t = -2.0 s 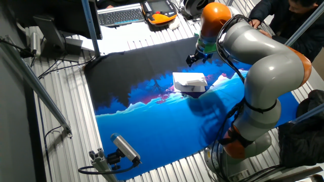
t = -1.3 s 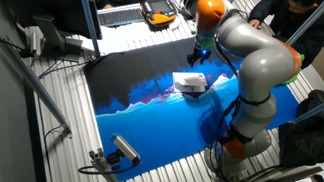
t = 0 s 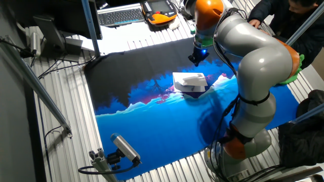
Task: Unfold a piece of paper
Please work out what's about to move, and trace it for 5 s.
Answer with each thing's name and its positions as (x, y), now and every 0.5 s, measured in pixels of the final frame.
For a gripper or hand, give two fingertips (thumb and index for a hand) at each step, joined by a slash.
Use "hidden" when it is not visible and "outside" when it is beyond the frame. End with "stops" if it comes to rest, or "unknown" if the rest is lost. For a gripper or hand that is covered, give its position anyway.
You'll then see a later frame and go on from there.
human hand on the left: (252, 26)/(255, 28) (252, 26)/(256, 28) (253, 26)/(257, 28) (254, 26)/(259, 28) (254, 26)/(258, 28) (254, 26)/(258, 28) (248, 28)/(256, 30) stops
human hand on the right: (260, 30)/(256, 35) (259, 30)/(255, 35) (260, 30)/(255, 35) (260, 31)/(255, 35) (260, 31)/(255, 35) (260, 31)/(254, 35) (259, 30)/(251, 35) stops
gripper: (196, 65)/(196, 65) (195, 65)/(195, 65) (195, 65)/(195, 65) (195, 65)/(195, 65) (195, 65)/(195, 65) (195, 66)/(195, 66) (194, 72)/(194, 72) (192, 79)/(192, 79) (191, 83)/(191, 83) (190, 86)/(190, 86) (190, 86)/(190, 86)

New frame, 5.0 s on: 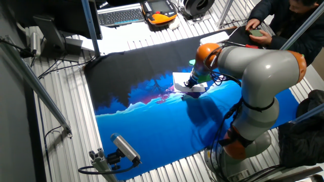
human hand on the left: (246, 29)/(254, 28) (251, 26)/(254, 24) stops
gripper: (189, 86)/(189, 86) (189, 87)/(189, 87) (189, 87)/(189, 87) (189, 87)/(189, 87) (189, 87)/(189, 87) (189, 87)/(189, 87) (189, 87)/(189, 87) (189, 87)/(189, 87) (190, 81)/(190, 81) (188, 76)/(188, 76) (187, 74)/(187, 74)

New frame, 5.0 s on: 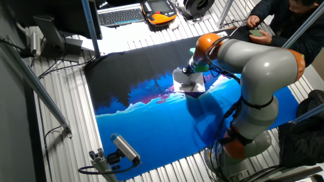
white sheet of paper: (188, 80) (188, 80) (188, 80) (188, 80) (188, 78) (188, 77) (188, 76) (188, 75) stops
gripper: (187, 74)/(187, 74) (187, 74)/(187, 74) (187, 75)/(187, 75) (187, 74)/(187, 74) (187, 74)/(187, 74) (187, 67)/(187, 67) (186, 65)/(186, 65) (185, 63)/(185, 63) (185, 61)/(185, 61) stops

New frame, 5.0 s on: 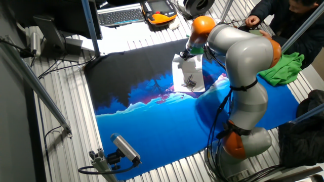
human hand on the right: (259, 31)/(250, 35) (259, 30)/(250, 35) (259, 29)/(252, 34) (259, 29)/(252, 34) (258, 29)/(252, 34) (258, 30)/(252, 35) (258, 30)/(252, 35) (257, 30)/(252, 36) (255, 27)/(250, 31) (255, 25)/(250, 28) (257, 26)/(252, 29)

